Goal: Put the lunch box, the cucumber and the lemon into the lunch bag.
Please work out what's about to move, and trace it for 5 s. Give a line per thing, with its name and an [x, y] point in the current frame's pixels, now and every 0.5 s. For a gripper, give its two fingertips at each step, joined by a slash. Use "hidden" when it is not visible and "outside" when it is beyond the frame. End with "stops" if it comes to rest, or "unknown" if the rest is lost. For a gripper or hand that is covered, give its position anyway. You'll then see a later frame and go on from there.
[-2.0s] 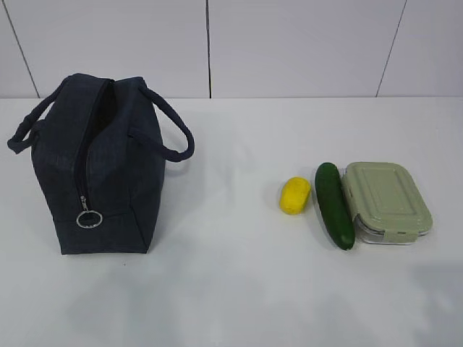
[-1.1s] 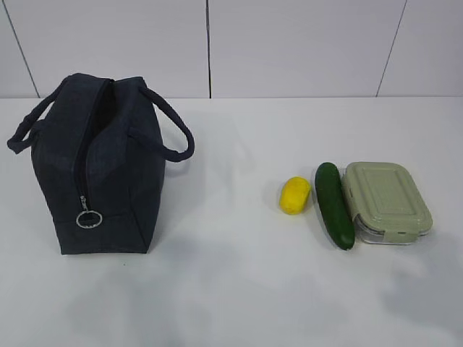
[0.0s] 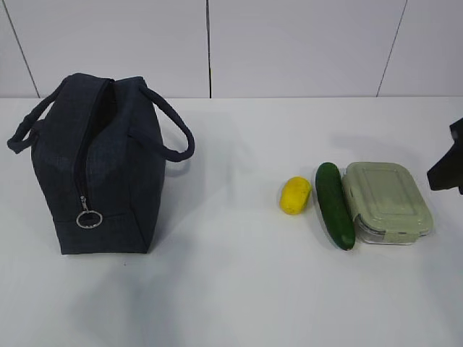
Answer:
green-lidded lunch box: [387, 202] [387, 202] [387, 202] [387, 202] [387, 202] [386, 202] [385, 202] [373, 203] [355, 206] stops
green cucumber: [334, 206] [334, 206] [334, 206] [334, 206] [334, 206] [333, 205] [333, 205] [321, 204] [303, 202] stops
yellow lemon: [294, 195] [294, 195] [294, 195] [294, 195] [294, 195] [294, 195] [294, 195] [288, 195] [277, 194] stops
robot's right gripper: [431, 182]/[457, 186] [443, 170]/[454, 182] [459, 185]/outside [443, 171]/outside [424, 170]/[444, 187] [405, 187]/[423, 202] [398, 189]/[415, 204] [391, 190]/[407, 204] [370, 197]/[386, 210] [371, 200]/[389, 214] [371, 200]/[389, 214]

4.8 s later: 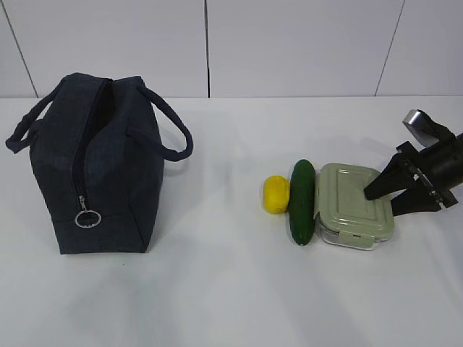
green-lidded lunch box: [354, 206] [354, 206] [351, 204] [346, 205] [341, 205] stops
green cucumber: [302, 202] [302, 202] [298, 202] [293, 202] [289, 202] stops
yellow lemon: [276, 194] [276, 194] [271, 194] [267, 194] [263, 194] stops
robot's right gripper: [371, 200]/[389, 214] [371, 199]/[389, 214] [362, 182]/[378, 199] [360, 196]/[377, 214] [355, 202]/[370, 220] [354, 199]/[367, 217] [353, 196]/[366, 213] [353, 196]/[365, 211] stops

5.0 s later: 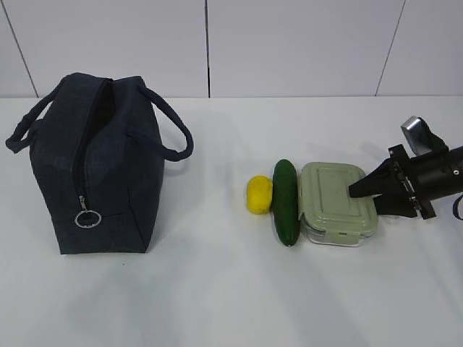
navy lunch bag: [101, 164] [101, 164] [101, 164] [101, 164] [101, 164] [101, 164] [101, 164] [101, 164] [101, 164] [101, 164] [109, 160]
green-lidded lunch box: [338, 204] [340, 202] [342, 194] [349, 179] [357, 151] [355, 127] [311, 114] [268, 99] [243, 96] [226, 95] [220, 89]
robot's left gripper: outside outside outside outside outside outside outside outside [1, 106]/[26, 98] [54, 127]/[75, 123] [76, 122]/[77, 122]
robot's right gripper: [353, 195]/[363, 209] [353, 194]/[363, 209] [357, 186]/[368, 200] [364, 169]/[376, 183] [375, 137]/[387, 152] [375, 115]/[387, 132] [323, 99]/[334, 117] [288, 89]/[299, 110] [266, 88]/[277, 108] [248, 83]/[258, 105] [245, 78]/[255, 101]

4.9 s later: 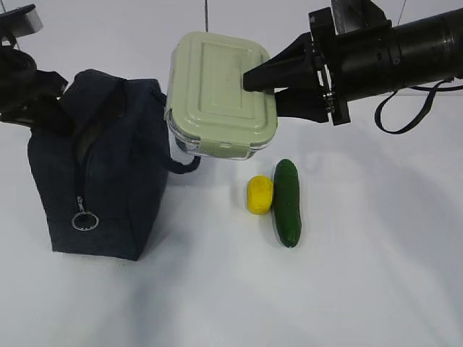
navy lunch bag: [102, 165] [131, 145] [147, 128] [120, 119] [126, 124] [142, 136] [134, 147] [134, 160] [133, 162] [124, 162] [114, 163]
green-lidded lunch box: [221, 95] [215, 67] [211, 52] [213, 82] [197, 107] [163, 124] [148, 140] [150, 154] [147, 163] [141, 166] [132, 172]
robot's left gripper: [74, 131]/[75, 131] [95, 85]/[95, 85] [138, 85]/[139, 85] [134, 61]/[135, 61] [164, 66]/[165, 65] [172, 83]/[173, 83] [162, 108]/[162, 108] [164, 128]/[164, 128] [164, 128]/[164, 128] [147, 129]/[147, 129] [105, 130]/[105, 130]
robot's right gripper: [246, 84]/[256, 106] [242, 46]/[249, 74] [241, 35]/[247, 63] [240, 76]/[248, 100] [215, 94]/[224, 116] [176, 112]/[187, 130] [162, 131]/[173, 147] [166, 147]/[178, 163] [166, 151]/[180, 170] [159, 150]/[171, 169] [161, 117]/[178, 134]

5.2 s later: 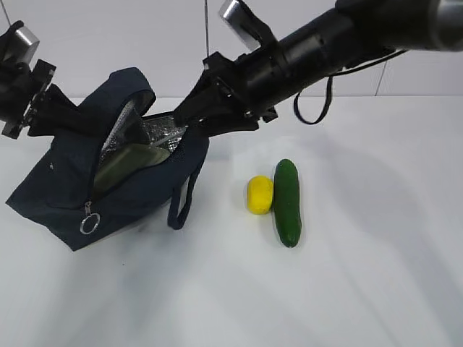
green cucumber: [287, 202] [287, 202] [287, 202] [287, 202] [287, 202] [287, 203] [287, 203] [290, 204] [295, 191] [261, 169] [201, 142]
yellow lemon: [260, 194] [260, 194] [260, 194] [260, 194] [259, 194] [259, 194] [258, 193] [253, 192] stops
robot's left gripper: [98, 133]/[98, 133] [97, 133]/[97, 133] [97, 134]/[97, 133] [97, 134]/[97, 133] [97, 134]/[97, 133] [96, 134]/[97, 134] [94, 139]/[94, 139] [93, 139]/[94, 139] [93, 139]/[94, 139] [95, 137]/[95, 136] [103, 122]/[103, 121]
robot's right gripper: [183, 120]/[204, 131] [262, 135]/[291, 136] [303, 145]/[336, 144] [293, 163]/[324, 164] [279, 179]/[308, 181] [277, 197]/[306, 199] [274, 208]/[302, 210] [277, 211]/[303, 212] [284, 213]/[305, 213] [235, 163]/[256, 169] [173, 111]/[190, 125]

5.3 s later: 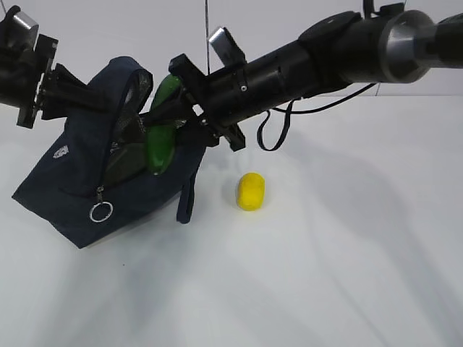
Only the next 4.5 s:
green cucumber: [163, 124] [147, 127] [141, 132] [130, 136] [123, 139] [121, 143] stops
robot's left gripper: [111, 109]/[111, 108] [111, 107]/[111, 106] [111, 107]/[111, 106] [111, 107]/[111, 106] [111, 107]/[111, 106] [110, 111]/[110, 111] [110, 112]/[110, 111] [107, 120]/[108, 120] stops
robot's right gripper: [148, 123]/[165, 140] [136, 121]/[150, 139] [129, 131]/[144, 151] [120, 128]/[142, 156] [125, 131]/[148, 154] [198, 129]/[232, 139] [237, 150]/[272, 158] [231, 170]/[264, 175] stops

